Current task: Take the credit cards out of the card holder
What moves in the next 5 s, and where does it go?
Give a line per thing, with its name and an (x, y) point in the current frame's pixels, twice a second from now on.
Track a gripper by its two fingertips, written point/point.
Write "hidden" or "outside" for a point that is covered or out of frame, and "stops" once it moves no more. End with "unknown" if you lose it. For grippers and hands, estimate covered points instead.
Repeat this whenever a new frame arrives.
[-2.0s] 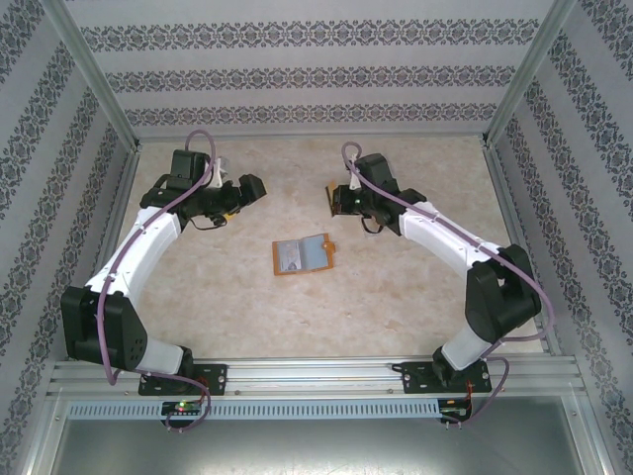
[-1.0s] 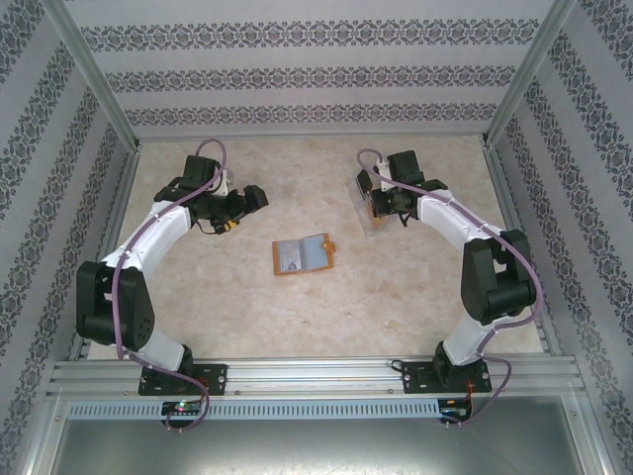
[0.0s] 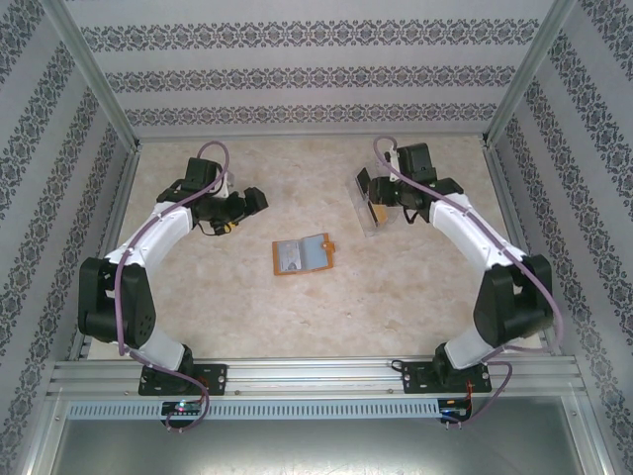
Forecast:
robot's left gripper: (239, 222)/(265, 207) (233, 228)/(260, 213) (244, 233)/(266, 218) (268, 244)/(278, 237) (279, 252)/(284, 249) stops
robot's right gripper: (374, 191)/(391, 191) (312, 234)/(328, 236) (297, 248)/(306, 251) (298, 252)/(306, 254) (298, 253)/(305, 254) (298, 254)/(305, 256) (298, 256)/(304, 258) (299, 259)/(304, 261) (298, 261)/(301, 262) (305, 261)/(306, 262) (298, 258)/(302, 259)

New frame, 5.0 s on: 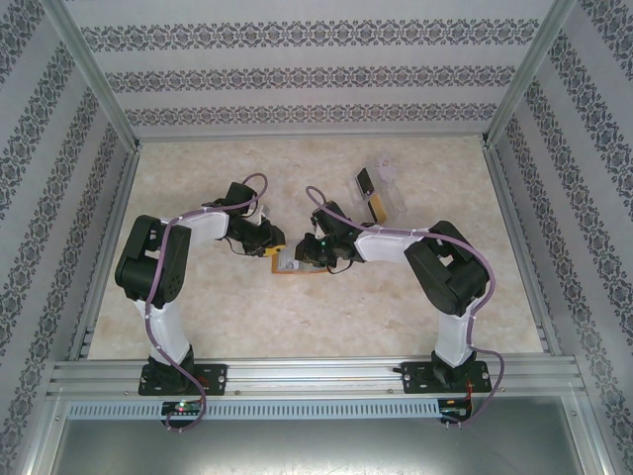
white patterned credit card: (289, 255) (289, 255) (289, 255) (290, 255) (293, 255) (296, 254) (301, 254) (301, 254) (310, 250) (314, 232) (313, 209)
robot's left gripper: (280, 250)/(285, 247) (280, 252)/(285, 248) (280, 252)/(285, 249) (280, 251)/(286, 247) (281, 247)/(287, 243) (285, 251)/(288, 249) (285, 252)/(288, 250) (285, 252)/(288, 250) (284, 251)/(289, 249) (285, 236)/(299, 226) (303, 207)/(309, 199)
robot's right gripper: (298, 258)/(302, 259) (298, 258)/(302, 260) (296, 259)/(300, 261) (300, 259)/(300, 259) (305, 259)/(306, 259) (306, 259)/(307, 259) (310, 258)/(311, 259) (307, 257)/(311, 259) (314, 252)/(315, 252) (323, 234)/(323, 234) (322, 212)/(322, 212)

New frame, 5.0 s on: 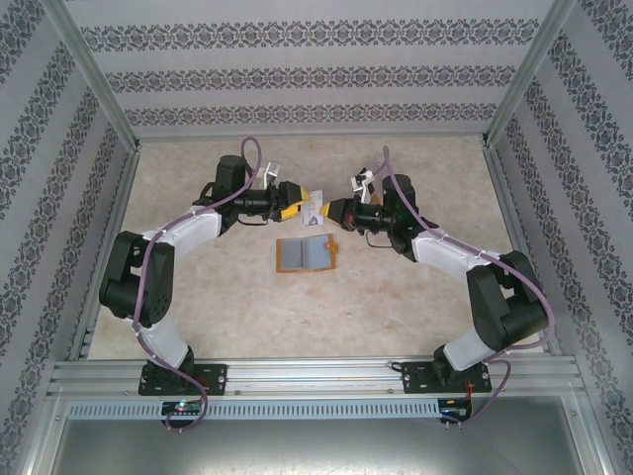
white patterned credit card: (313, 209) (311, 199) (310, 192) hidden hidden hidden (387, 171) stops
robot's left gripper: (303, 207)/(309, 199) (306, 192)/(306, 192) (292, 201)/(300, 190) (252, 223)/(276, 208) (246, 223)/(273, 211) (246, 224)/(273, 212) (248, 225)/(274, 213) (246, 224)/(273, 212) (224, 229)/(252, 213) (222, 231)/(249, 214) (235, 237)/(258, 220)
robot's right gripper: (322, 212)/(322, 212) (318, 203)/(320, 206) (317, 191)/(317, 192) (367, 159)/(367, 159) (384, 162)/(384, 162) (389, 164)/(389, 164) (386, 169)/(391, 169) (385, 163)/(398, 164) (315, 227)/(337, 224) (299, 258)/(316, 257) (299, 260)/(314, 259)

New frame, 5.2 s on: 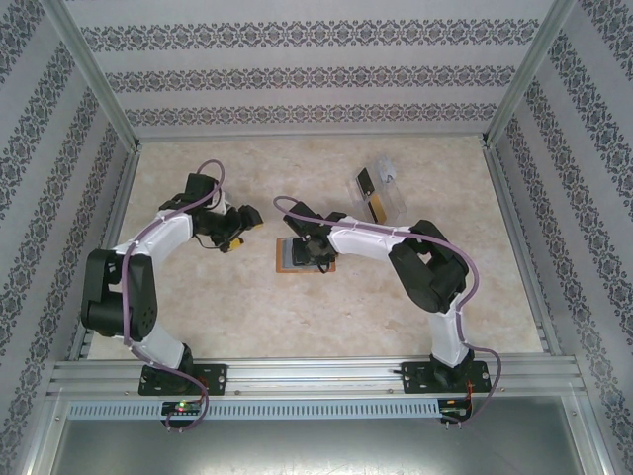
robot's left gripper: (244, 241)/(262, 225) (273, 248)/(282, 241) (283, 257)/(290, 251) (284, 261)/(290, 256) (290, 262)/(295, 258) (305, 258)/(315, 249) (311, 259)/(322, 250) (283, 239)/(292, 232) (268, 248)/(279, 239) (279, 254)/(287, 248) (284, 258)/(292, 252)
robot's right gripper: (301, 259)/(314, 259) (302, 259)/(313, 259) (302, 259)/(313, 259) (301, 259)/(313, 259) (304, 257)/(316, 258) (322, 245)/(335, 248) (331, 240)/(344, 243) (299, 241)/(313, 242) (297, 259)/(311, 259) (303, 260)/(311, 260) (303, 259)/(310, 260)

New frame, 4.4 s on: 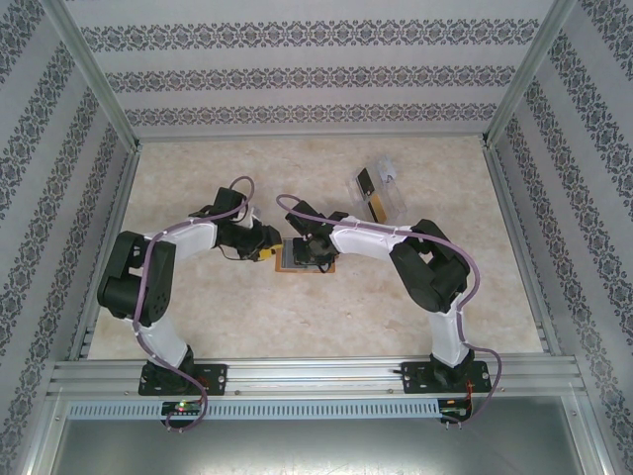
robot's left gripper: (275, 252)/(283, 246) (284, 259)/(292, 253) (287, 257)/(294, 251) (284, 258)/(293, 254) (283, 259)/(293, 256) (288, 259)/(294, 257) (296, 256)/(304, 252) (312, 245)/(326, 239) (291, 240)/(304, 233) (298, 245)/(306, 241) (300, 251)/(308, 247)
robot's right gripper: (303, 260)/(311, 260) (303, 259)/(310, 260) (304, 259)/(310, 259) (305, 258)/(309, 259) (307, 258)/(309, 259) (306, 258)/(310, 258) (314, 239)/(327, 242) (335, 236)/(352, 241) (320, 245)/(333, 247) (320, 252)/(329, 254) (321, 255)/(330, 257)

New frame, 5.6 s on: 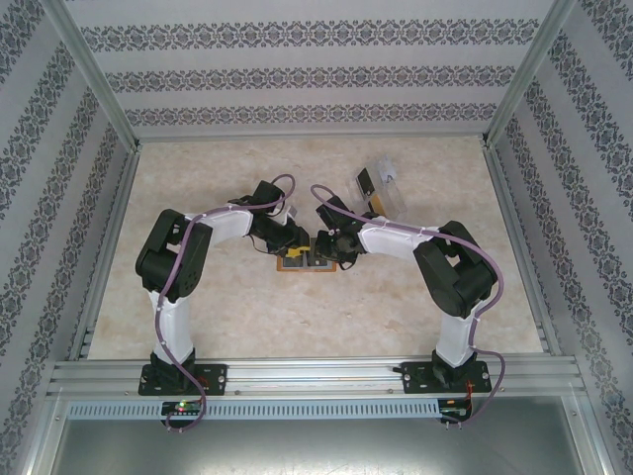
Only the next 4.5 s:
black credit card: (316, 252) (316, 252) (316, 252) (308, 249) (294, 236) (300, 218) (305, 210) (307, 210) (335, 188) (362, 181)
robot's left gripper: (303, 252)/(310, 249) (305, 251)/(310, 249) (307, 250)/(308, 250) (300, 249)/(300, 249) (285, 236)/(285, 236) (294, 213)/(294, 213) (296, 209)/(296, 209) (291, 215)/(293, 213) (246, 227)/(270, 215) (226, 225)/(256, 215)
robot's right gripper: (321, 254)/(328, 256) (321, 254)/(328, 256) (321, 254)/(328, 256) (323, 255)/(329, 257) (316, 238)/(331, 242) (311, 212)/(325, 220) (310, 206)/(316, 212) (308, 209)/(309, 209) (336, 192)/(337, 192) (372, 175)/(373, 175)

